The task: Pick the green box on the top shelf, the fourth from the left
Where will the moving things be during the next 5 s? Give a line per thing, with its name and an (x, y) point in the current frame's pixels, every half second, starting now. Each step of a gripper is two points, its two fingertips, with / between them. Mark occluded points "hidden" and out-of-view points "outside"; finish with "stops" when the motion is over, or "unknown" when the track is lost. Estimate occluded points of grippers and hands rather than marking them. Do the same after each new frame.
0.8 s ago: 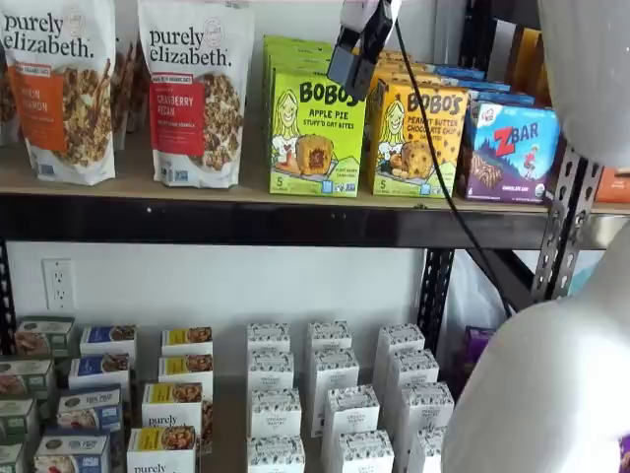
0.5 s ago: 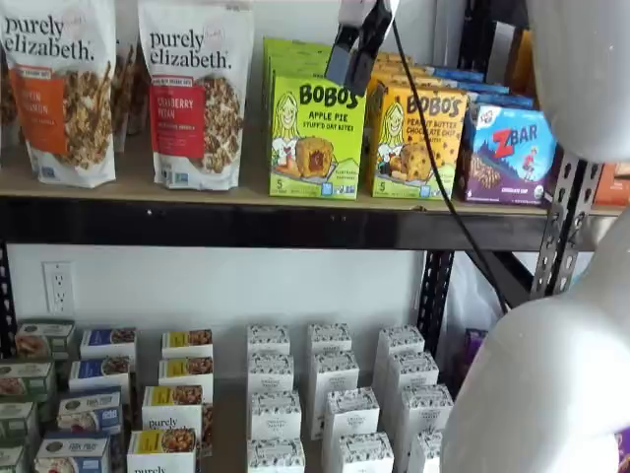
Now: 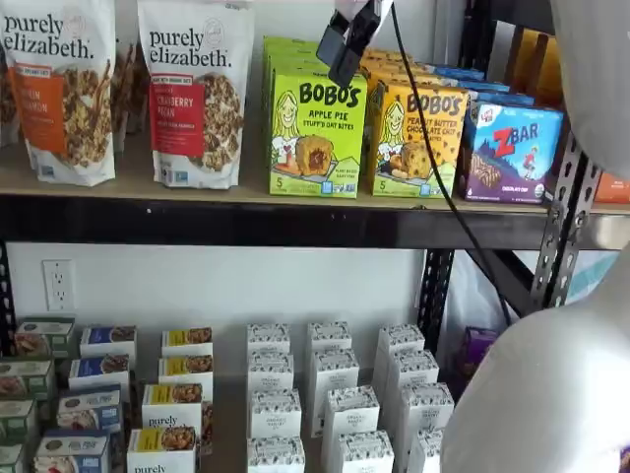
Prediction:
robot gripper: (338, 82)/(326, 60) (335, 81)/(327, 52) (338, 89)/(330, 58) (342, 97)/(333, 65) (345, 105)/(337, 71) (346, 117)/(338, 81) (344, 123)/(337, 87) (342, 128)/(336, 95) (339, 126)/(335, 104) (337, 124)/(334, 110) (336, 123)/(333, 112)

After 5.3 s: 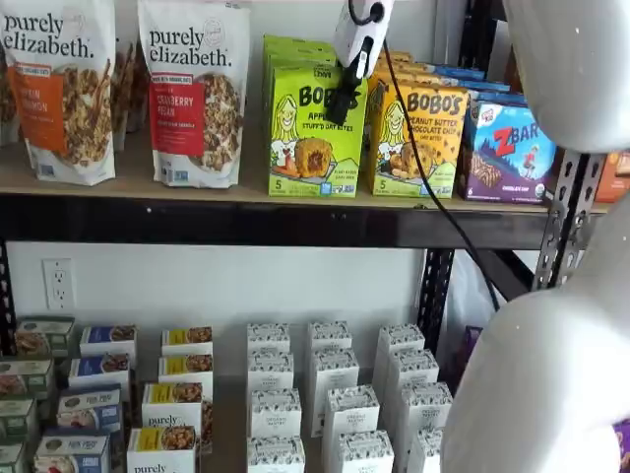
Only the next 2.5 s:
green Bobo's apple pie box: (317, 131) (317, 129) (317, 126) (328, 124) (345, 127) (364, 132)
robot gripper: (335, 122)/(333, 112) (335, 119)/(333, 109) (336, 116)/(333, 106) (347, 113)/(343, 103) (364, 114)/(360, 104) (383, 121)/(378, 110)

